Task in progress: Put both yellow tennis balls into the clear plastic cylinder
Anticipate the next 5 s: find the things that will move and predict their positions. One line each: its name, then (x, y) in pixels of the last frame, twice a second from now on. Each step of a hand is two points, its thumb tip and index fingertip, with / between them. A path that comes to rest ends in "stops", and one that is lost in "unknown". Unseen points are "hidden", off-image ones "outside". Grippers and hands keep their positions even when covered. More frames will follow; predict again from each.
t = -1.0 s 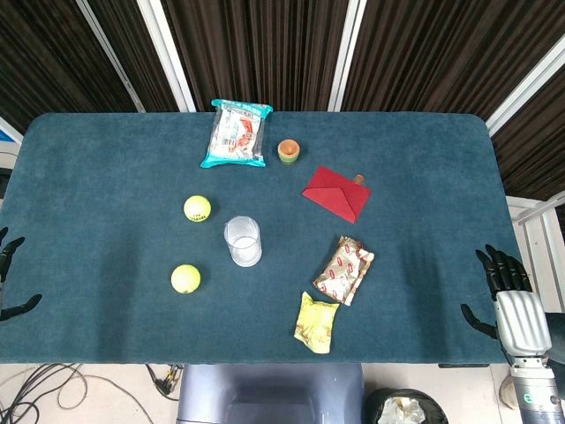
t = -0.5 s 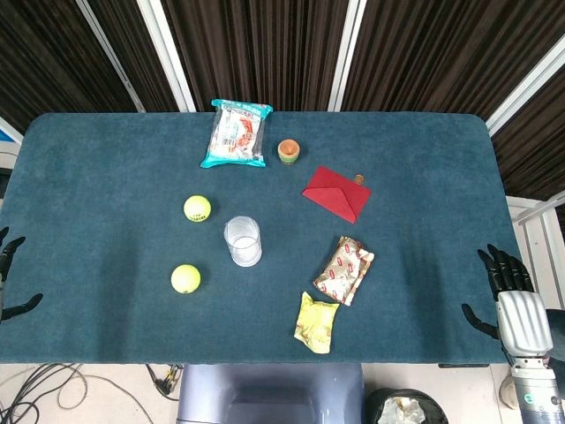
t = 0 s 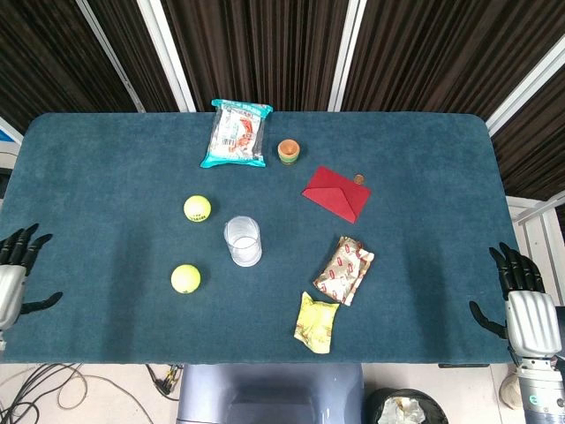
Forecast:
yellow tennis ball: (185, 278) (185, 278) (185, 278) (185, 279) (183, 278) (180, 259) (191, 213) (224, 214) (236, 224) (242, 228) (246, 242)
left robot hand: (62, 293)/(51, 235) (131, 294)/(147, 238) (177, 303)/(200, 254) (187, 301)/(211, 258) (183, 295)/(201, 264) (183, 275)/(196, 244) (195, 229)/(206, 195) (226, 231)/(242, 198) (237, 240)/(255, 208) (237, 246)/(258, 208) (222, 234)/(241, 193)
right robot hand: (471, 302)/(490, 248) (472, 302)/(492, 248) (477, 300)/(499, 246) (479, 299)/(502, 246) (480, 299)/(503, 246) (480, 299)/(503, 246) (476, 299)/(500, 246) (479, 299)/(502, 246) (481, 297)/(507, 244) stops

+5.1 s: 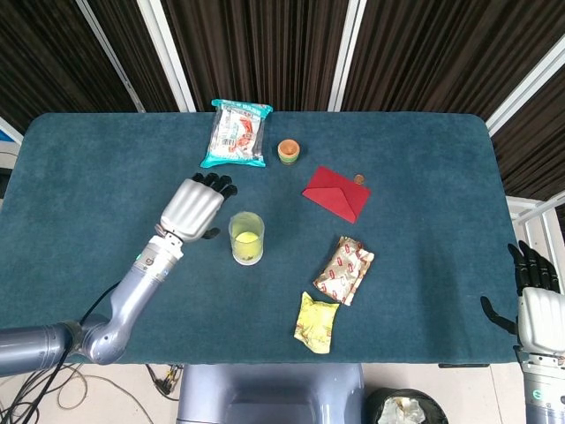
yellow tennis ball with black lettering: hidden (197, 208) (197, 208) (197, 209) (195, 210) (192, 202) (204, 200) (231, 211) (237, 219) (238, 233) (242, 238)
left robot hand: (219, 231)/(237, 190) (186, 223)/(199, 178) (189, 229)/(199, 186) (199, 232)/(210, 194) (200, 225)/(209, 194) (198, 217)/(205, 186) (210, 217)/(218, 184) (236, 228)/(247, 192) (240, 237)/(255, 201) (234, 242)/(252, 200) (181, 240)/(198, 191)

